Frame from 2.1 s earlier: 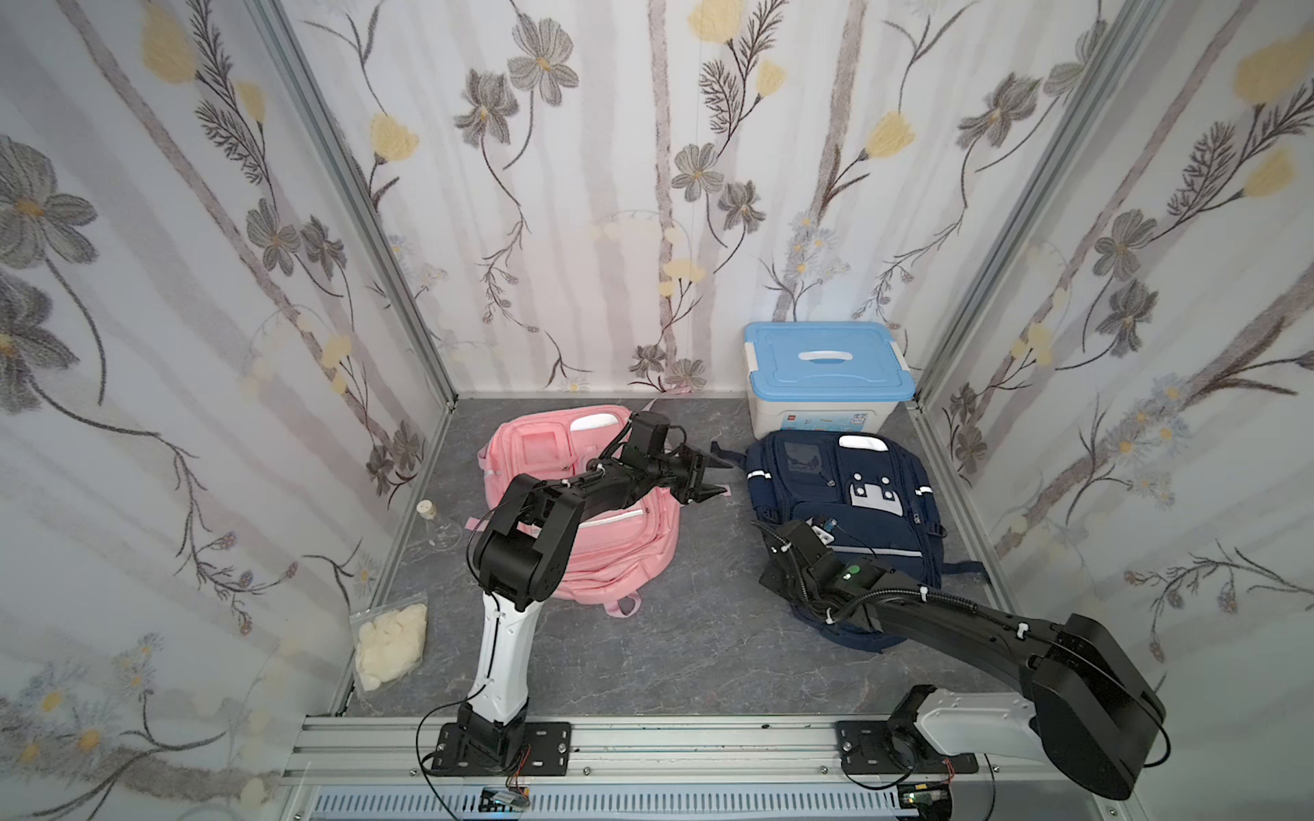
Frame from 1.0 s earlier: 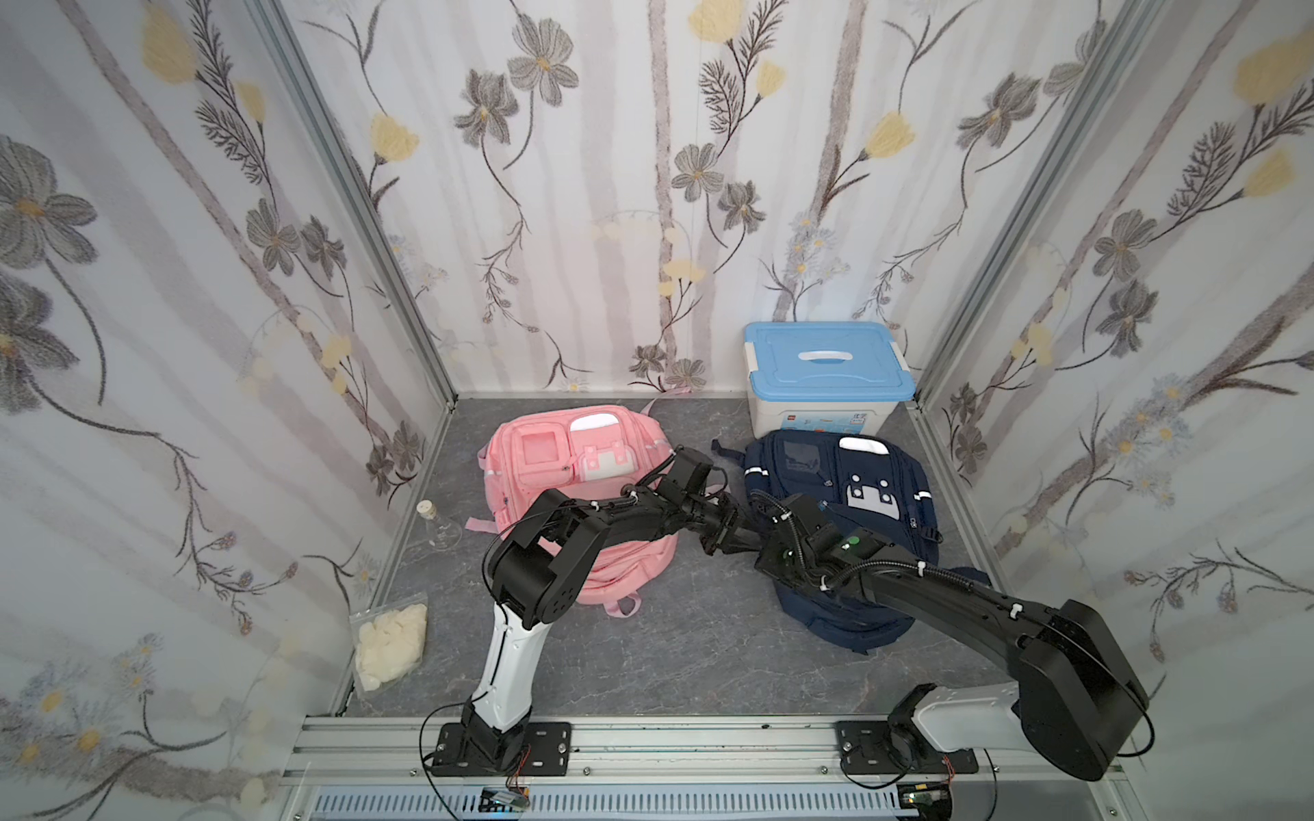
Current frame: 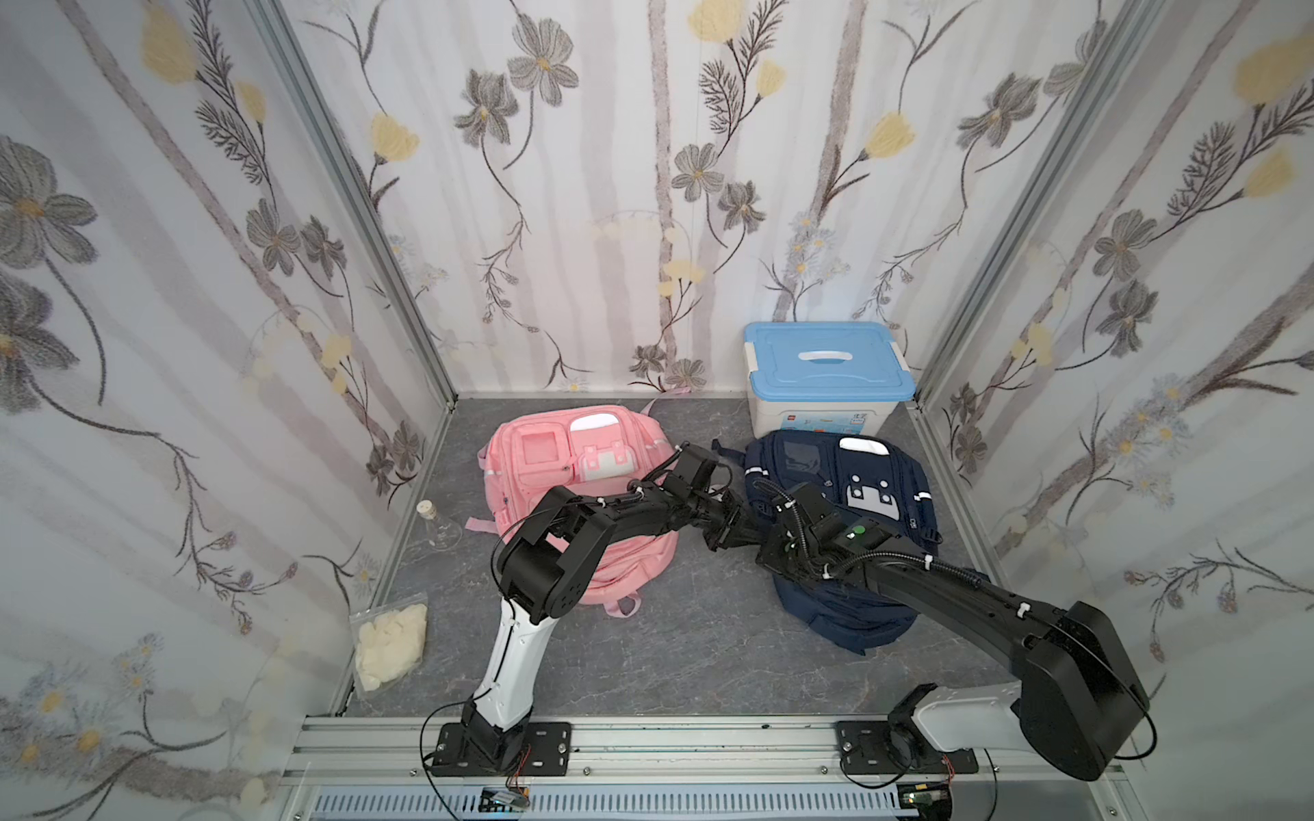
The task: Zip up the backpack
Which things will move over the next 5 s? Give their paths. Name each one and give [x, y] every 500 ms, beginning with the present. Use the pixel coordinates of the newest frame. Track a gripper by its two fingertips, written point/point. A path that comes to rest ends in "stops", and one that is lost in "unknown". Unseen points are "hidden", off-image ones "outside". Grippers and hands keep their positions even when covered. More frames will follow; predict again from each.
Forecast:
navy backpack: [842, 534] [837, 535] [832, 536] [841, 536] [863, 528] [865, 527] [871, 527] [873, 525] [873, 525] [878, 527] [856, 531]
robot's left gripper: [764, 540]/[769, 532] [758, 530]/[758, 529] [742, 508]/[742, 508] [754, 508]/[754, 507] [779, 503]/[779, 502] [785, 493]/[786, 493] [794, 501]/[794, 500] [796, 501]/[796, 500] [797, 502]/[797, 501] [801, 492]/[801, 492] [766, 483]/[766, 483]
robot's right gripper: [764, 560]/[765, 561] [765, 564]/[766, 564] [783, 594]/[783, 595] [749, 556]/[771, 567] [728, 565]/[750, 574] [757, 546]/[779, 551] [775, 552]/[797, 556] [789, 530]/[805, 534] [795, 529]/[797, 530] [808, 563]/[810, 563] [801, 600]/[802, 600]

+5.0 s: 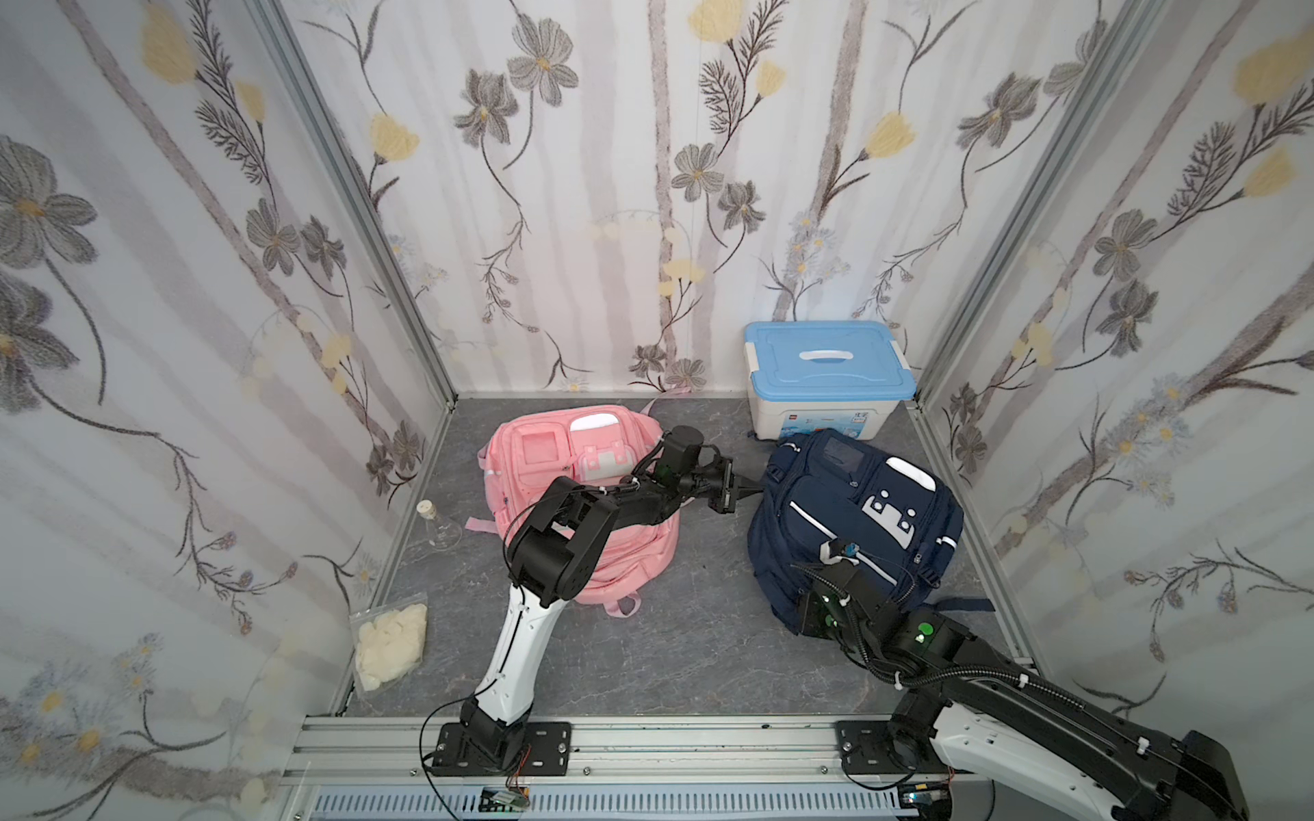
navy backpack: [854, 532] [841, 535] [837, 538] [836, 538] [836, 537] [837, 534] [834, 531] [829, 528] [828, 529] [815, 525] [816, 521]
robot's left gripper: [764, 481]/[764, 481] [744, 485]/[747, 455] [728, 528]/[738, 495] [754, 573]/[766, 549] [766, 580]/[771, 571] [763, 568]/[763, 568] [745, 540]/[745, 539] [737, 526]/[737, 526] [722, 500]/[724, 496] [730, 505]/[736, 491] [743, 541]/[752, 526]
robot's right gripper: [799, 602]/[801, 602] [791, 615]/[793, 615] [783, 601]/[786, 601] [774, 589]/[776, 589] [771, 588]/[774, 588] [774, 591]/[776, 591] [777, 593]/[779, 592] [786, 587]/[788, 587] [799, 603]/[801, 602] [780, 578]/[783, 577] [769, 559]/[771, 559]

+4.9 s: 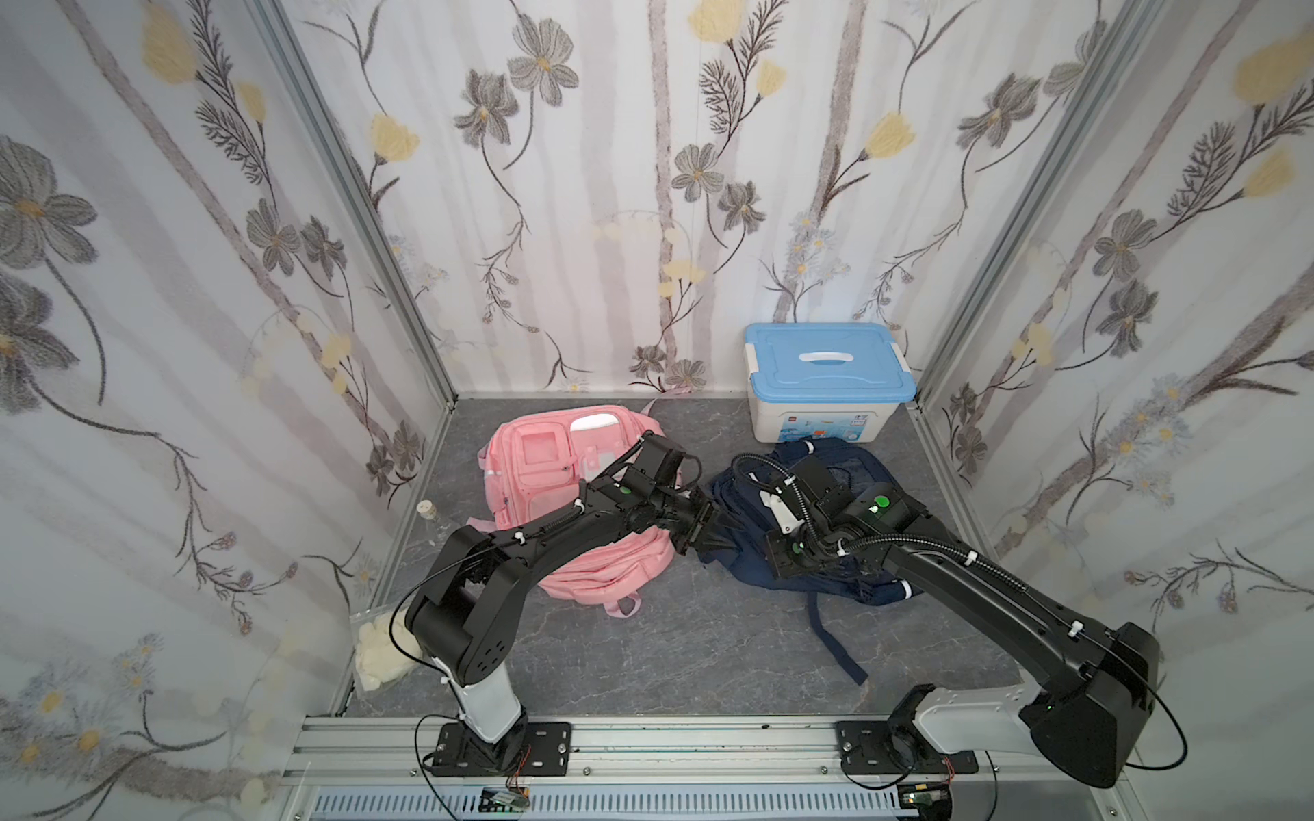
robot's left gripper: [736, 543]/[744, 527] [752, 549]/[761, 534] [755, 552]/[763, 537] [760, 542]/[761, 541] [757, 526]/[757, 525] [749, 510]/[750, 508] [747, 556]/[758, 539] [750, 549]/[765, 524] [749, 542]/[762, 524] [756, 510]/[757, 509] [740, 491]/[741, 490]
robot's right gripper: [771, 561]/[773, 561] [762, 555]/[765, 555] [763, 551]/[765, 551] [763, 559]/[765, 559] [766, 555]/[768, 554] [806, 582]/[808, 582] [796, 560]/[798, 559] [796, 560]/[798, 559] [793, 559]/[795, 558] [799, 575]/[801, 575] [833, 577]/[835, 577]

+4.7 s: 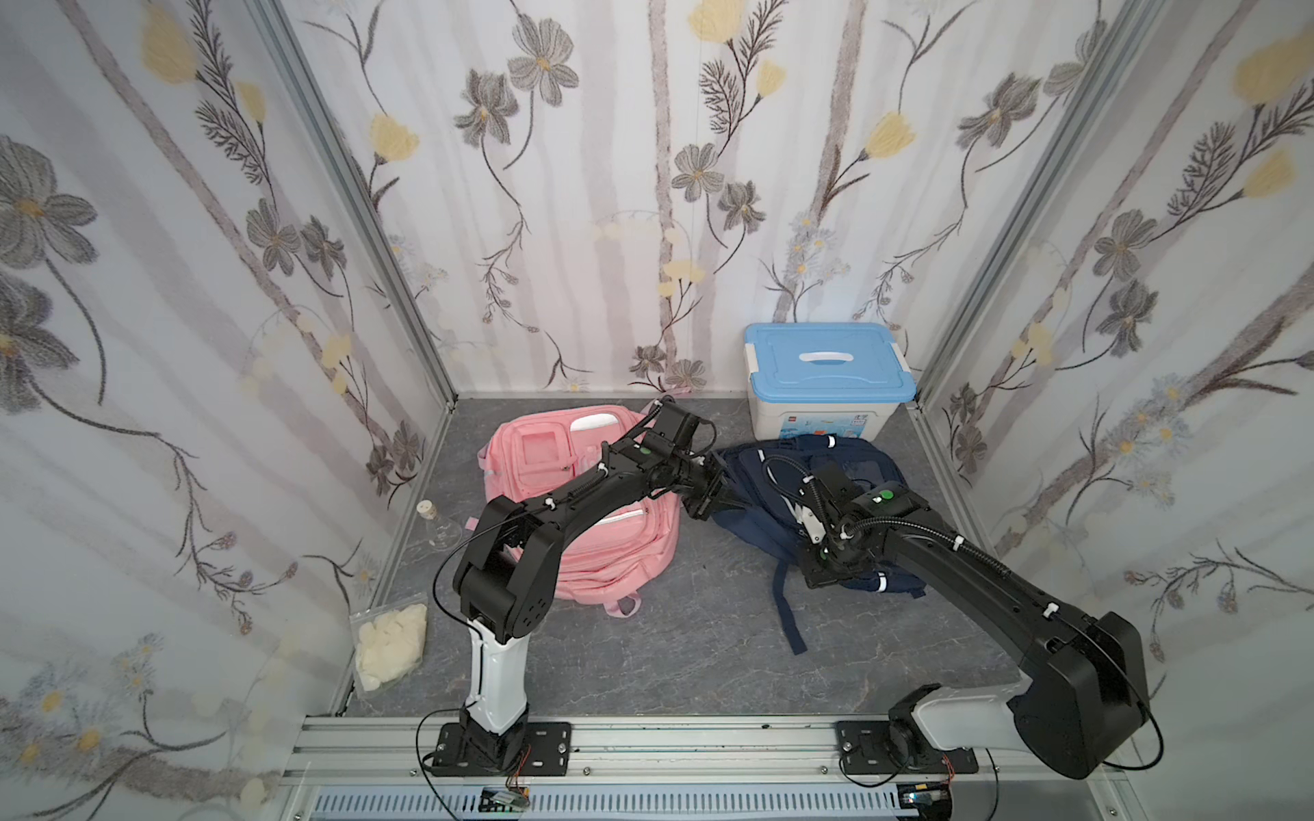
navy backpack: [819, 513] [819, 511] [859, 521] [860, 521] [859, 520] [858, 519] [859, 519] [865, 519] [873, 519] stops
pink backpack: [581, 505] [581, 505] [581, 505] [581, 505] [581, 505] [581, 505] [597, 507] [629, 508] [645, 507] stops
robot's left gripper: [748, 501]/[749, 500] [741, 495]/[742, 494] [785, 533]/[794, 519] [733, 511]/[769, 475] [566, 456]/[602, 428] [512, 463]/[548, 443] [517, 475]/[541, 463] [532, 482]/[545, 474] [552, 495]/[569, 482] [566, 490]/[573, 484] [579, 487]/[581, 486]
robot's right gripper: [814, 578]/[817, 578] [836, 575]/[838, 575] [822, 537]/[852, 541] [769, 503]/[803, 507] [681, 492]/[709, 499] [662, 522]/[688, 530] [663, 531]/[666, 532] [735, 524]/[736, 525] [728, 519]/[743, 521] [725, 507]/[744, 509] [657, 492]/[681, 487]

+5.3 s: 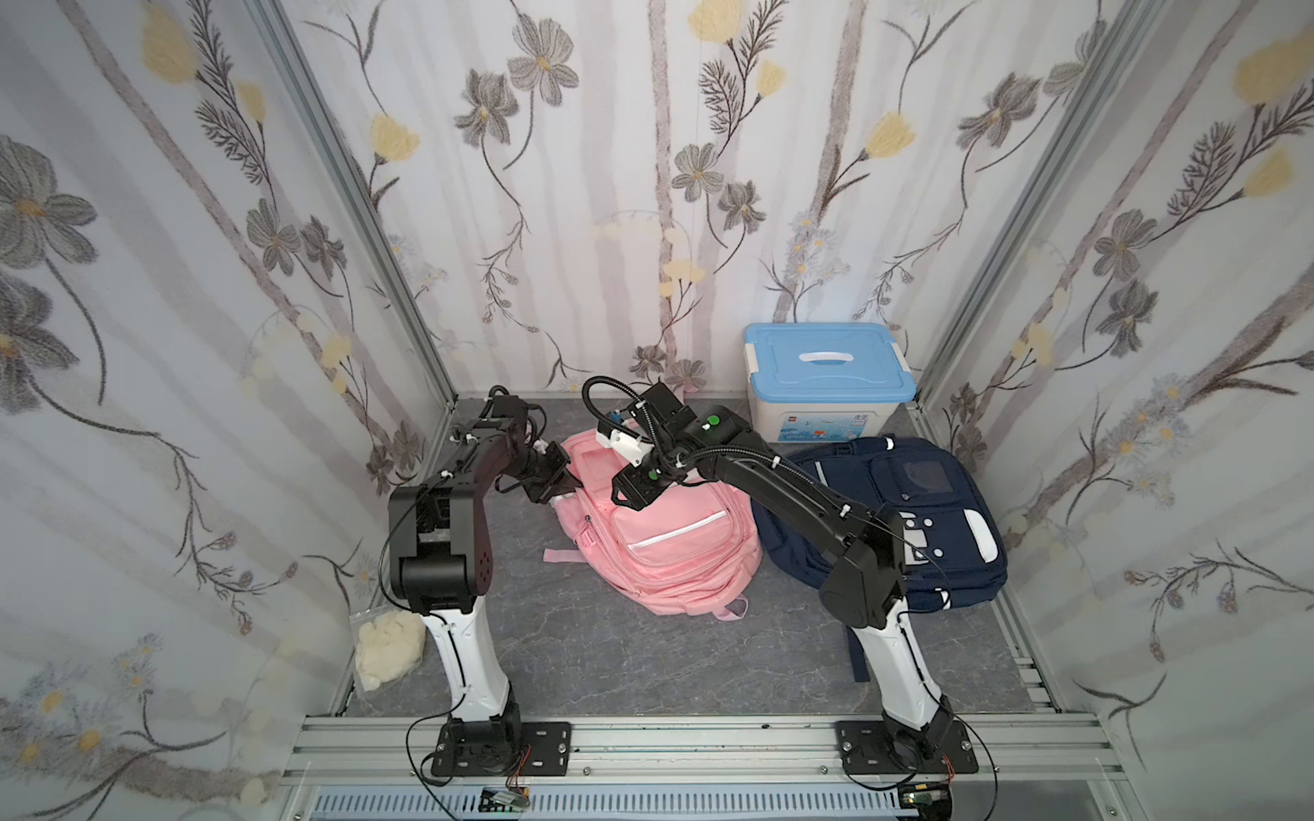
pink backpack: [657, 513] [665, 511] [668, 511] [669, 507] [662, 491] [654, 479] [649, 474] [649, 470] [649, 470] [650, 475] [650, 481]
robot's left gripper: [583, 487]/[584, 485] [600, 481]/[601, 479] [604, 477]/[605, 475] [606, 469]/[606, 467] [596, 470]/[597, 468] [592, 473]/[593, 472] [591, 471]/[591, 469] [591, 470]/[591, 468] [591, 470]/[591, 468] [586, 471]/[586, 469] [581, 477]/[582, 475]
robot's right gripper: [614, 499]/[634, 481] [553, 561]/[575, 546] [571, 547]/[594, 537] [592, 521]/[617, 517] [601, 521]/[625, 519] [610, 514]/[633, 511] [613, 505]/[632, 502] [616, 487]/[627, 486] [616, 492]/[619, 491] [615, 500]/[616, 500] [621, 522]/[622, 522]

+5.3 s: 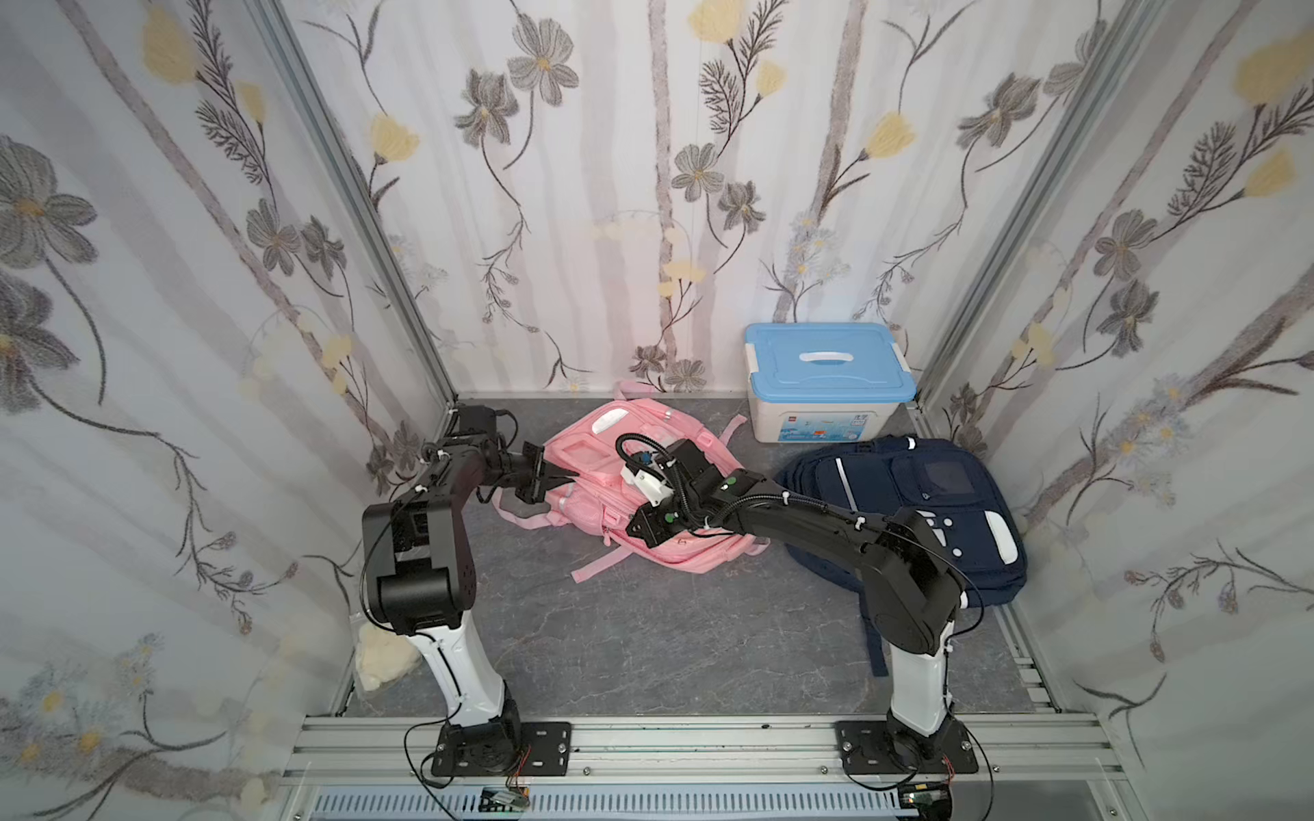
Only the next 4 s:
pink backpack: [649, 484] [639, 484] [635, 487] [632, 489] [626, 491] stops
robot's left gripper: [575, 474]/[575, 472] [565, 456]/[566, 454] [558, 456]/[569, 432] [586, 513]/[595, 489] [599, 531]/[608, 510] [601, 534]/[608, 517] [608, 526]/[609, 525] [595, 520]/[595, 519] [580, 510]/[580, 509]

